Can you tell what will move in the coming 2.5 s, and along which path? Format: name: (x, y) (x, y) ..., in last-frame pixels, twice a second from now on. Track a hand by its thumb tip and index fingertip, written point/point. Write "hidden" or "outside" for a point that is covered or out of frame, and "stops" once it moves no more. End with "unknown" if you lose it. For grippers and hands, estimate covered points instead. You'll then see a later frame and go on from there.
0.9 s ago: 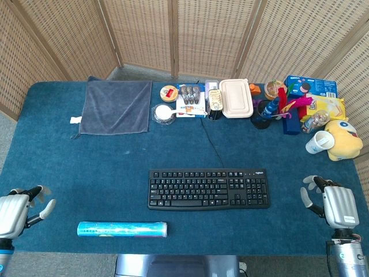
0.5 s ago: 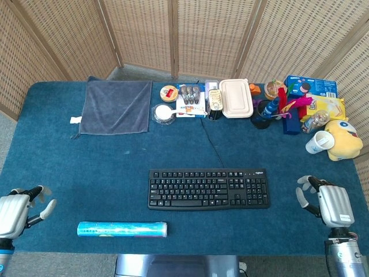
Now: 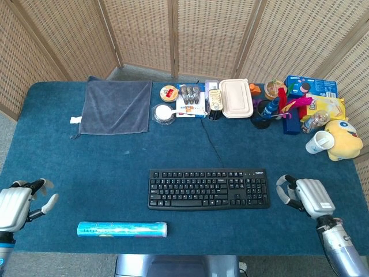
right hand: (278, 187)/(277, 184) (262, 187)/(264, 186) (260, 188)/(263, 189) (259, 188)/(262, 190) (260, 189)/(264, 190) (261, 186)/(264, 188)

